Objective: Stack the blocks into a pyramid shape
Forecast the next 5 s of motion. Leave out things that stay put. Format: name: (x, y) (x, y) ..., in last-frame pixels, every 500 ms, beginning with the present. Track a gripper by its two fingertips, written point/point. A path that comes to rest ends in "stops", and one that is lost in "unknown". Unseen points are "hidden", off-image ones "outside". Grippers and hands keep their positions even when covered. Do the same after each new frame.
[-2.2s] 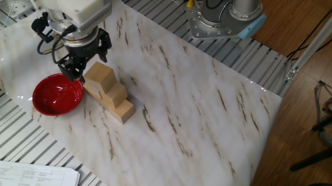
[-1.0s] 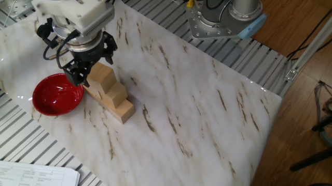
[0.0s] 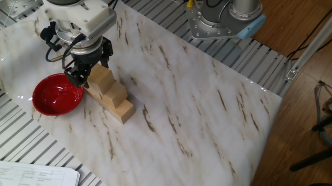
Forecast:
gripper: (106, 68)/(88, 86) (106, 68)/(89, 85) (106, 68)/(90, 82) (106, 68)/(91, 81) (107, 68)/(92, 82) (108, 68)/(93, 82) (108, 68)/(93, 82) (108, 65)/(87, 84) (108, 65)/(87, 85) (109, 63)/(88, 82) (105, 59)/(83, 78)

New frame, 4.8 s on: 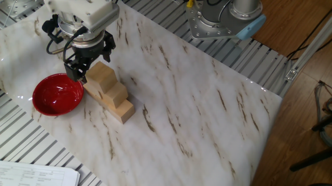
gripper: (107, 61)/(86, 80) (105, 60)/(83, 78) (103, 76)/(92, 84) (102, 84)/(100, 84) (108, 89)/(107, 89) (111, 107)/(110, 107) (117, 118)/(117, 118) (125, 123)/(125, 123) (128, 128)/(128, 128) (129, 131)/(129, 130) (130, 133)/(130, 133)

